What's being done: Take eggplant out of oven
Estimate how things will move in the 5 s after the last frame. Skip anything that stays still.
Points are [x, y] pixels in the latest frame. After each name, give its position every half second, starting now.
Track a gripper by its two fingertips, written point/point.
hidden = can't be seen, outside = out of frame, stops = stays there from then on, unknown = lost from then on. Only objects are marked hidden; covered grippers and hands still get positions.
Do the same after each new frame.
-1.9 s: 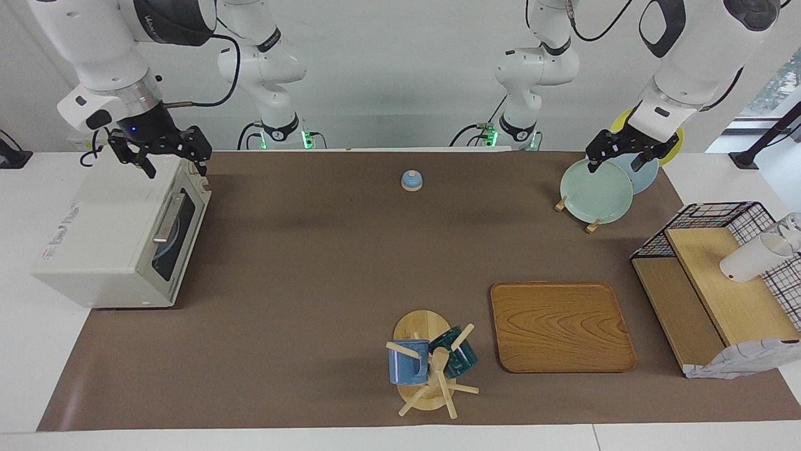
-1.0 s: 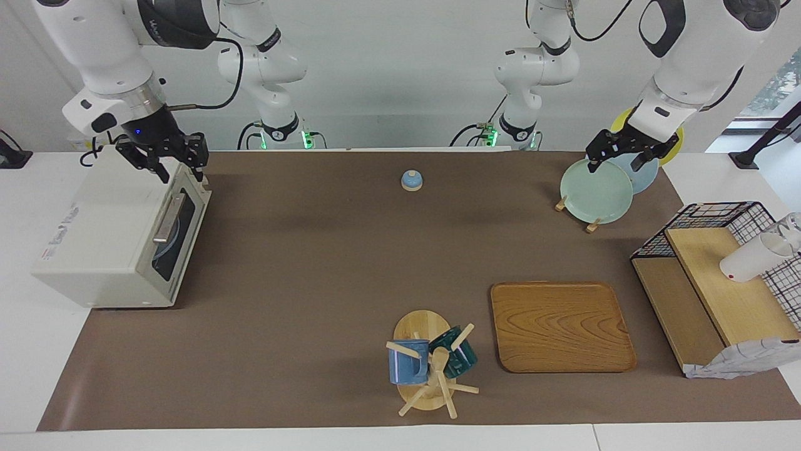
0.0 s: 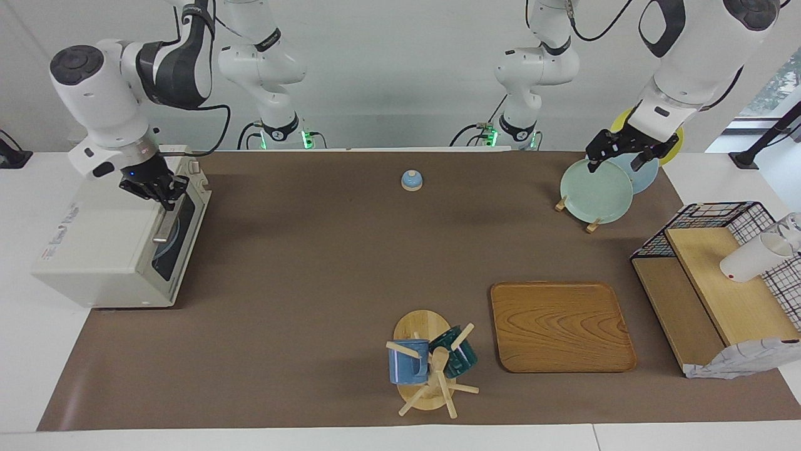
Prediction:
toaster oven door: [178, 237] [178, 237] [182, 237] [201, 241] [214, 249] [217, 253] stops
light blue plate: [169, 243] [169, 243] [169, 243] [169, 243] [170, 243] [174, 243] [175, 243] [175, 243] [175, 243] [210, 237] [304, 227]
dark purple eggplant: hidden hidden hidden [166, 228] [167, 231] [168, 233] [169, 234] [169, 234] [169, 234] [201, 231] [292, 226]
robot's right gripper: [170, 208]/[170, 208] [173, 213]/[173, 213] [180, 215]/[180, 215] [228, 234]/[228, 234] [248, 252]/[248, 252] [250, 257]/[251, 257] [216, 241]/[235, 242] [206, 240]/[220, 242] [213, 241]/[215, 242] [239, 227]/[240, 227] [340, 212]/[341, 212]

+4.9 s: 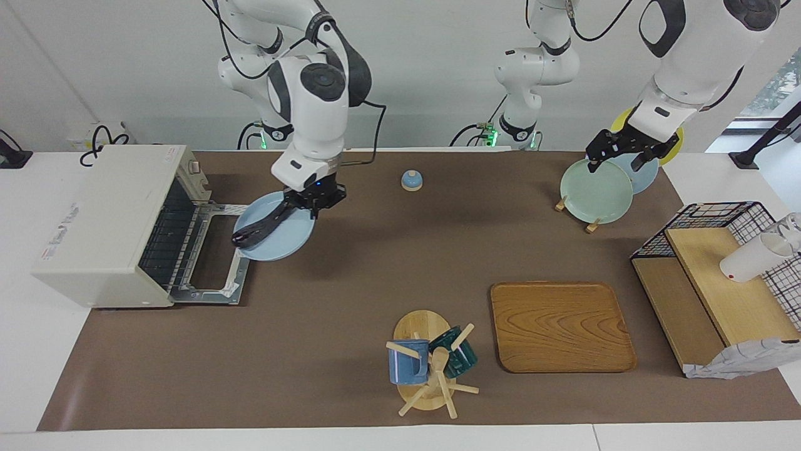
toaster oven door: [218, 254] [218, 254] [218, 254] [218, 254] [218, 254] [218, 254] [218, 254] [218, 254] [209, 247] [188, 239] [178, 237]
light blue plate: [274, 227] [378, 228] [407, 244] [418, 251] stops
dark purple eggplant: [262, 227] [367, 225] [397, 240] [412, 248] [417, 251] [419, 252] [419, 252] [418, 252] [415, 253] [455, 258] [538, 289]
robot's left gripper: [594, 169]/[634, 167] [596, 169]/[636, 167] [601, 170]/[640, 167] [603, 170]/[642, 167] [599, 176]/[639, 174] [509, 199]/[548, 207] [429, 224]/[461, 237] [406, 239]/[436, 253] [404, 240]/[429, 253] [432, 250]/[440, 253] [544, 270]/[553, 271]
robot's right gripper: [311, 217]/[312, 217] [416, 221]/[417, 221] [442, 240]/[443, 240] [446, 246]/[457, 246] [382, 241]/[390, 242] [283, 257]/[283, 257] [268, 253]/[268, 253] [255, 253]/[256, 253] [244, 244]/[244, 244] [189, 219]/[193, 219] [172, 203]/[186, 202]

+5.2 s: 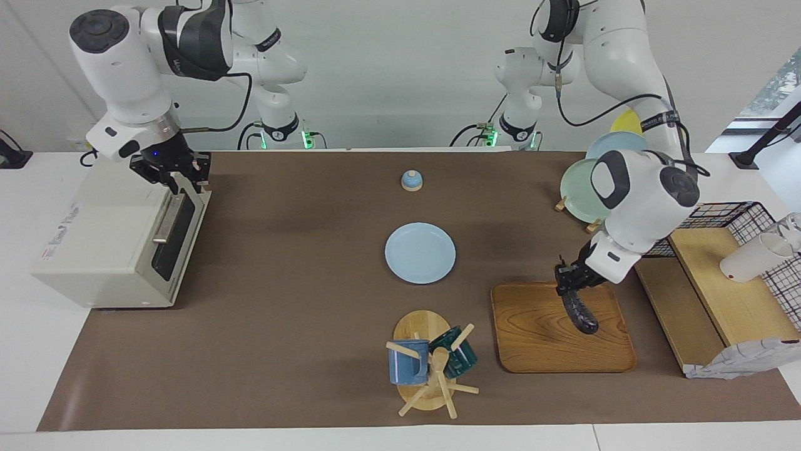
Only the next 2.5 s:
dark purple eggplant: [577, 309] [578, 340] [574, 333] stops
robot's left gripper: [561, 295]/[570, 295] [564, 325]/[573, 324] [561, 324]/[583, 323] [581, 295]/[616, 293] [617, 200]/[659, 197] [602, 164]/[642, 162]
robot's right gripper: [177, 191]/[198, 190] [175, 187]/[220, 182] [169, 192]/[215, 187] [166, 188]/[212, 183] [161, 182]/[208, 178] [161, 182]/[208, 178]

